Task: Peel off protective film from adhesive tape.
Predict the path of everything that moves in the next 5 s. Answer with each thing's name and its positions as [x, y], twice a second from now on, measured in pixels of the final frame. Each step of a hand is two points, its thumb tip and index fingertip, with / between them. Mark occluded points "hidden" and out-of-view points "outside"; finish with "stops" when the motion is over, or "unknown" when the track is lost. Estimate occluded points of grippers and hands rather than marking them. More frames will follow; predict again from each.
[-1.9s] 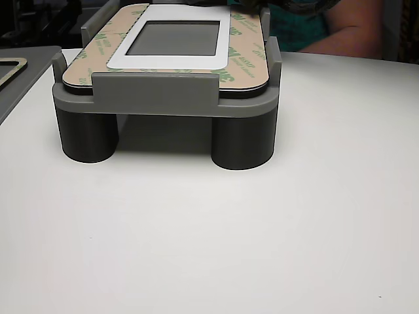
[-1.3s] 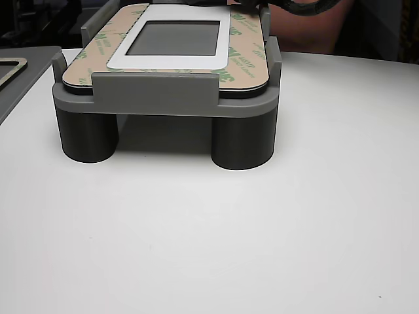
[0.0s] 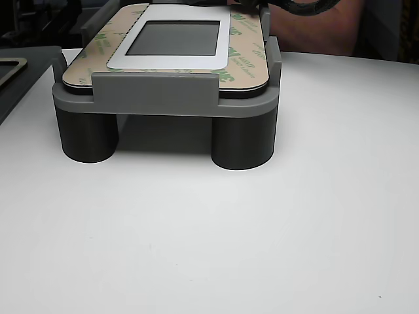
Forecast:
black-gloved hand: outside outside outside [147, 3]/[162, 4] [152, 6]/[165, 7] [156, 8]/[168, 9] [154, 9]/[166, 11] [153, 10]/[164, 12] [151, 11]/[162, 14] [150, 11]/[161, 14] [148, 11]/[159, 13]

